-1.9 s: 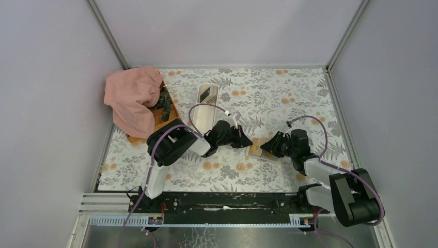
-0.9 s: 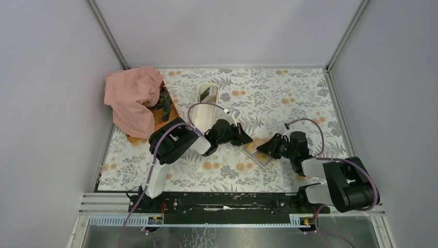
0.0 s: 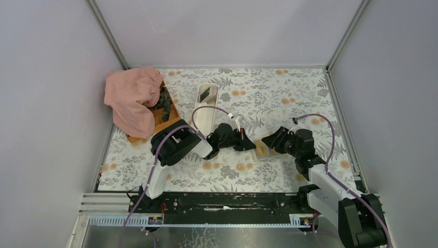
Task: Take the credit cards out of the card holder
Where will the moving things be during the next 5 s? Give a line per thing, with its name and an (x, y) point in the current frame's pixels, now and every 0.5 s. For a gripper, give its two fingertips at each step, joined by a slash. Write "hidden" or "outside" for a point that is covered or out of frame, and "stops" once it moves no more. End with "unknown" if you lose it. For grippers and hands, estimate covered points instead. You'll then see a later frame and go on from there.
robot's left gripper: (256, 146)/(256, 146) (257, 148)/(257, 148) (257, 148)/(257, 148) (256, 148)/(256, 148) (256, 148)/(256, 148) (256, 148)/(256, 148) (254, 146)/(254, 146) (245, 139)/(256, 142) (251, 145)/(251, 145) stops
robot's right gripper: (262, 139)/(268, 141) (265, 146)/(271, 148) (262, 145)/(268, 147) (262, 143)/(268, 145) (261, 141)/(266, 143) (260, 142)/(265, 143) (261, 145)/(266, 147) (258, 149)/(262, 151) stops

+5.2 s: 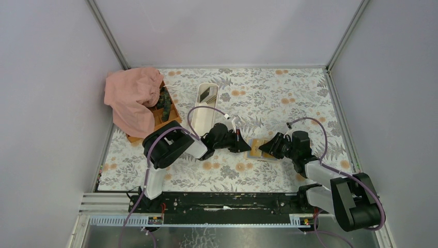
gold credit card: (258, 148) (258, 147) (258, 147) (259, 148) (260, 149) (262, 149) (268, 142) (265, 136) (259, 133) stops
robot's left gripper: (251, 148)/(251, 148) (251, 148)/(251, 148) (251, 147)/(251, 147) (251, 147)/(251, 147) (251, 147)/(251, 147) (251, 147)/(251, 147) (249, 146)/(249, 146) (254, 123)/(261, 128) (259, 131)/(260, 133) (258, 134)/(258, 135) (257, 136)/(257, 136)
robot's right gripper: (259, 147)/(262, 148) (258, 146)/(261, 148) (257, 145)/(260, 147) (259, 147)/(259, 147) (261, 150)/(261, 150) (264, 149)/(264, 149) (272, 145)/(272, 145) (271, 133)/(271, 133) (264, 136)/(264, 136) stops

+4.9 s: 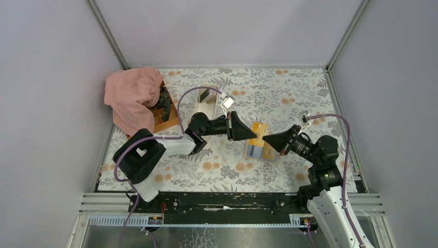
gold credit card: (258, 134) (258, 133) (259, 132) (258, 133) (257, 136) (256, 136) (256, 136) (248, 122) (214, 94) hidden hidden
robot's left gripper: (257, 136)/(257, 136) (257, 134)/(257, 134) (258, 132)/(258, 132) (256, 129)/(256, 130) (253, 125)/(253, 126) (252, 125)/(252, 125) (251, 124)/(251, 124) (243, 113)/(243, 113) (210, 87)/(210, 87) (201, 87)/(201, 87) (204, 86)/(204, 86)
robot's right gripper: (264, 136)/(264, 136) (262, 137)/(264, 136) (261, 140)/(262, 139) (261, 142)/(261, 142) (260, 145)/(260, 145) (259, 146)/(259, 146) (259, 145)/(259, 145) (260, 144)/(265, 140) stops

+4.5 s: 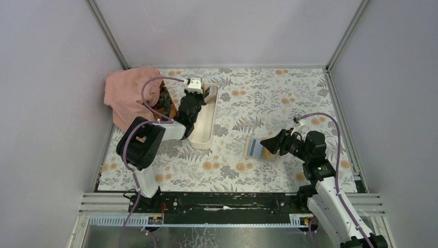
robot's left gripper: (201, 87)/(201, 87) (204, 85)/(204, 85) (204, 84)/(204, 84) (200, 85)/(207, 87) (204, 74)/(217, 78) (235, 91)/(235, 91) (255, 136)/(262, 141) (260, 148)/(260, 148) (261, 148)/(270, 153) (263, 151)/(268, 153) (258, 149)/(264, 151)
robot's right gripper: (261, 142)/(267, 140) (261, 141)/(266, 140) (260, 141)/(266, 140) (260, 141)/(266, 140) (260, 141)/(266, 140) (271, 140)/(271, 140) (273, 142)/(273, 142) (275, 147)/(275, 147) (275, 151)/(275, 151) stops

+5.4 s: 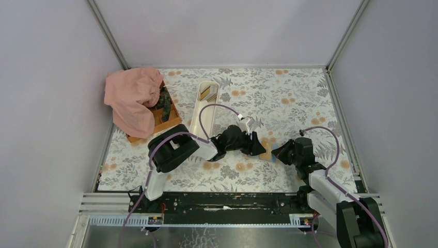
gold credit card: (266, 151) (266, 151) (266, 151) (266, 150) (263, 149) (258, 145) (255, 139) (255, 134) (257, 132) (257, 134) (255, 138)
robot's left gripper: (260, 149)/(266, 150) (262, 151)/(264, 151) (262, 151)/(263, 152) (262, 151)/(262, 151) (260, 150)/(260, 150) (255, 147)/(255, 147) (250, 139)/(250, 139) (250, 135)/(250, 135) (251, 133)/(251, 133) stops
robot's right gripper: (273, 151)/(273, 151) (273, 151)/(273, 151) (273, 151)/(273, 151) (273, 151)/(273, 151) (273, 151)/(273, 151) (273, 151)/(273, 151) (272, 151)/(272, 151) (263, 141)/(266, 141) (260, 141)/(263, 139) (260, 142)/(260, 142) (257, 148)/(257, 148)

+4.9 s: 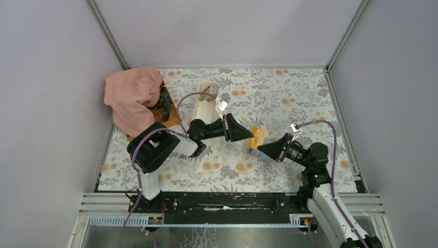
gold credit card: (256, 138) (254, 140) (254, 140) hidden hidden hidden (206, 92) (206, 92) (206, 92) hidden (205, 93)
robot's left gripper: (253, 133)/(253, 133) (252, 133)/(252, 133) (250, 128)/(250, 128) (244, 120)/(244, 120) (214, 91)/(214, 91) (202, 96)/(202, 96) (200, 80)/(200, 80) (202, 76)/(202, 76) (199, 77)/(206, 79) (200, 73)/(211, 76) (250, 120)/(250, 120)
robot's right gripper: (258, 147)/(258, 147) (257, 148)/(257, 148) (256, 149)/(256, 149) (259, 146)/(262, 143) (262, 144)/(266, 143) (261, 144)/(265, 144) (261, 144)/(265, 144) (261, 144)/(265, 144) (261, 144)/(265, 144) (261, 143)/(265, 143) (272, 143)/(272, 143)

